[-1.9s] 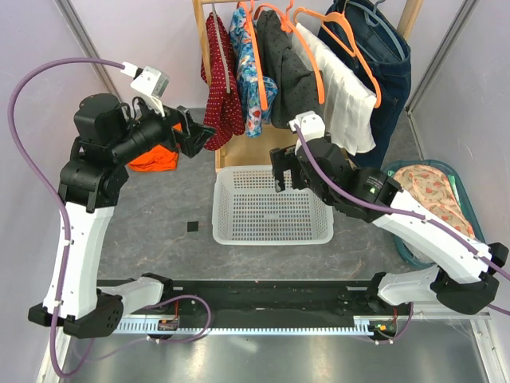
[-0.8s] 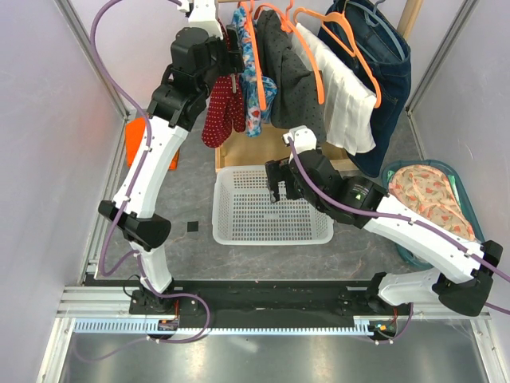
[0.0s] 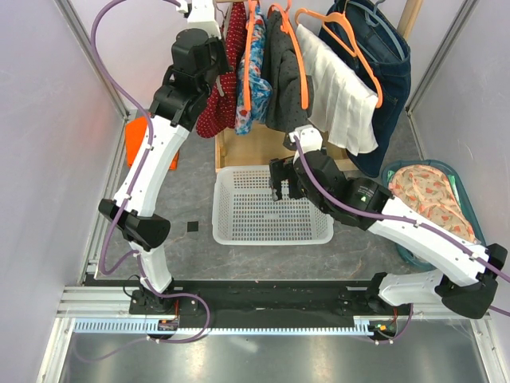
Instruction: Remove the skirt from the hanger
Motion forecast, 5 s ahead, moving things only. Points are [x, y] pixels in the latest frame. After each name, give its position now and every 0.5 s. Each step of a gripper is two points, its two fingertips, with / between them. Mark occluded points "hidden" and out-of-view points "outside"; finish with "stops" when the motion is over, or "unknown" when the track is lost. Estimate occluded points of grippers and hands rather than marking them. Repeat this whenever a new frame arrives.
red polka-dot skirt: [222, 80] [218, 82] [202, 107] [193, 126] [194, 136] [196, 141] [205, 155] [248, 134] [294, 178] [292, 186] [273, 193]
grey hanger: [223, 45] [216, 45] [195, 70] [181, 91] [184, 102] [188, 107] [194, 115] [193, 106] [190, 101] [194, 82] [198, 70]
dark grey dotted skirt: [287, 80] [287, 80] [292, 81] stops
robot's left gripper: [224, 48]/[224, 48] [222, 39]/[222, 39] [189, 77]/[189, 77] [148, 114]/[148, 114] [170, 118]/[170, 118] [170, 119]/[170, 119] [176, 126]/[176, 126] [181, 116]/[181, 116] [177, 115]/[177, 115] [181, 92]/[181, 92] [186, 82]/[186, 82]
robot's right gripper: [271, 181]/[301, 172] [272, 185]/[302, 177] [272, 182]/[302, 173] [225, 180]/[246, 171] [197, 177]/[212, 171] [189, 180]/[202, 176] [209, 168]/[209, 168] [344, 116]/[344, 116] [318, 121]/[318, 121] [292, 119]/[292, 119] [273, 124]/[273, 124]

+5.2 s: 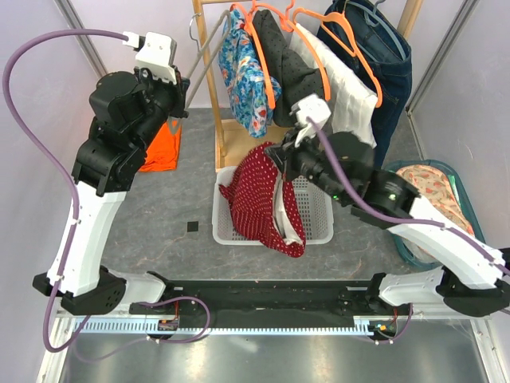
red polka-dot skirt: [263, 199] [273, 211] [275, 217] stops
grey hanger: [200, 67] [204, 56] [210, 41] [216, 37] [220, 39] [220, 41] [222, 41] [222, 41] [221, 41] [221, 41] hidden
blue floral skirt: [249, 76] [249, 76] [249, 76] [249, 76] [250, 76] [249, 76] [250, 76] [250, 76] [250, 76] [244, 78] [235, 82]
orange hanger: [257, 50] [257, 50] [257, 50] [257, 50] [256, 50] [256, 51] [256, 51] [256, 51] [250, 50] [242, 48] [222, 51]
robot's left gripper: [187, 80]/[187, 80] [190, 68]/[190, 68] [204, 47]/[204, 47] [212, 43]/[212, 43] [192, 49]/[225, 55] [173, 19]/[216, 26] [263, 47]/[298, 60] [248, 44]/[283, 52] [241, 47]/[254, 49] [241, 47]/[243, 47] [222, 37]/[223, 38]
robot's right gripper: [268, 147]/[268, 147] [287, 180]/[287, 180] [290, 204]/[290, 204] [287, 213]/[287, 213] [281, 212]/[286, 211] [275, 202]/[297, 198] [278, 190]/[301, 185] [285, 193]/[309, 189] stops

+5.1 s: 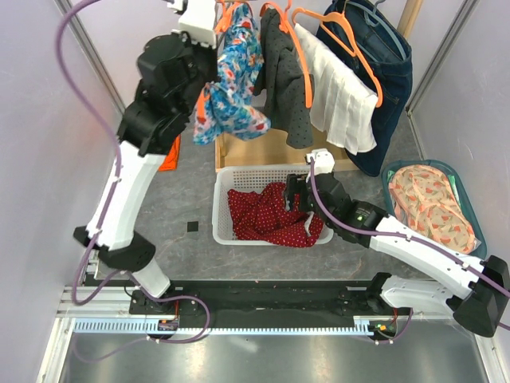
grey hanger: hidden [217, 34] [219, 39] [221, 41] [223, 42] [223, 43] [221, 41] [226, 37] [227, 36] hidden hidden
blue floral skirt: [232, 84] [230, 102] [234, 124] [273, 123] [357, 152] [375, 181] [312, 186] [278, 199] [265, 218] stops
orange hanger: [217, 52] [210, 65] [221, 88] [226, 88] [229, 83] [220, 73] [205, 63] [221, 53] [236, 43] [233, 40] [233, 41]
dark grey dotted skirt: [286, 83] [286, 81] [289, 81] [289, 81] [287, 81] [285, 81] [280, 80] [276, 78] [278, 81] [280, 81] [283, 81]
robot's left gripper: [213, 43]/[215, 44] [196, 72]/[198, 73] [210, 90]/[212, 90] [213, 94]/[215, 94] [214, 85]/[216, 86] [209, 77]/[210, 77] [184, 78]/[186, 79] [207, 56]/[209, 57] [230, 45]/[231, 46] [224, 43]/[225, 43] [215, 51]/[235, 56]
robot's right gripper: [284, 193]/[308, 189] [252, 158]/[280, 145] [220, 175]/[243, 156] [270, 136]/[270, 136] [434, 108]/[434, 108] [330, 128]/[330, 128] [299, 120]/[299, 120] [274, 142]/[274, 142] [266, 181]/[266, 181] [278, 184]/[278, 184] [305, 187]/[305, 187]

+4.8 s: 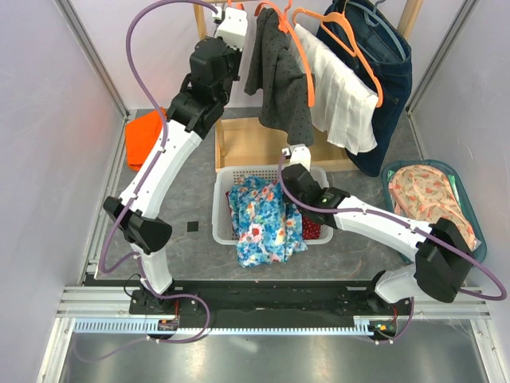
blue floral skirt: [265, 221] [268, 219] [270, 219] [268, 218] [267, 212] [269, 209] [269, 214] stops
orange hanger: [229, 38] [237, 44] [237, 46] stops
dark grey dotted skirt: [280, 81] [286, 81] [283, 81] [284, 81] [284, 81] [284, 81] [284, 81] [284, 81] [282, 80] [271, 77] [269, 81]
robot's left gripper: [226, 51]/[227, 51] [206, 52]/[241, 63] [210, 58]/[247, 73] [214, 62]/[250, 78] [214, 62]/[250, 78] [209, 62]/[246, 78] [227, 51]/[264, 68] [293, 44]/[332, 62] [296, 41]/[333, 53] [279, 45]/[300, 51] [278, 48]/[278, 48]
robot's right gripper: [290, 186]/[290, 186] [310, 190]/[329, 189] [308, 180]/[339, 173] [270, 232]/[290, 215] [265, 223]/[265, 223] [269, 199]/[269, 199] [255, 224]/[267, 220] [255, 204]/[281, 194] [275, 196]/[302, 184] [284, 200]/[310, 188] [287, 197]/[314, 186]

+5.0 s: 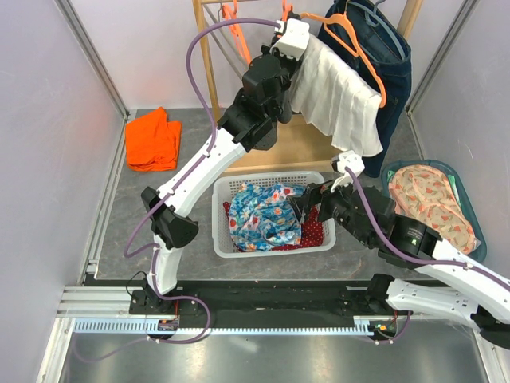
dark grey dotted skirt: [269, 81] [266, 83] [238, 102] [252, 148] [240, 146] [248, 150] [259, 149] [413, 169] [328, 166] [304, 179] [333, 165]
orange hanger: [283, 48] [269, 52] [242, 63] [252, 92] [244, 92] [251, 95] [262, 109] [411, 174] [312, 191] [287, 217] [313, 226]
robot's left gripper: [278, 48]/[278, 48] [267, 40]/[267, 40] [229, 51]/[229, 51] [232, 86]/[232, 86] [227, 86]/[227, 86] [234, 87]/[234, 87] [234, 82]/[234, 82] [237, 77]/[237, 77] [249, 91]/[267, 103] [252, 132]/[264, 154] [254, 160]/[261, 198]
robot's right gripper: [288, 197]/[315, 186] [289, 200]/[316, 190] [291, 200]/[318, 190] [272, 172]/[302, 162] [223, 171]/[249, 150] [221, 167]/[246, 148] [312, 108]/[312, 108] outside [335, 97]/[335, 97] [333, 106]/[333, 106] [349, 100]/[349, 100]

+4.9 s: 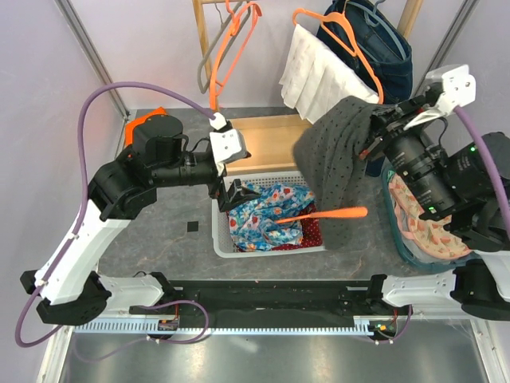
dark grey dotted skirt: [339, 164] [308, 171] [295, 159] [262, 183] [267, 203] [265, 203] [265, 207] stops
orange hanger: [320, 215] [279, 274] [273, 293] [273, 293] [273, 293] [273, 293] [273, 293] [273, 293] [267, 284] [269, 239] [241, 224]
robot's left gripper: [251, 157]/[261, 195] [260, 207]/[255, 243] [256, 183]/[257, 222] [249, 177]/[253, 215] [244, 197]/[249, 230] [246, 233]/[247, 262] [257, 241]/[261, 265] [258, 242]/[265, 263] [263, 247]/[263, 247] [275, 209]/[275, 209] [247, 209]/[247, 209]
robot's right gripper: [347, 101]/[347, 101] [337, 92]/[337, 92] [305, 78]/[305, 78] [271, 117]/[271, 117] [295, 152]/[295, 152] [304, 181]/[304, 181] [308, 203]/[308, 203] [309, 205]/[309, 205] [308, 205]/[308, 205] [306, 211]/[306, 211] [302, 210]/[312, 209]

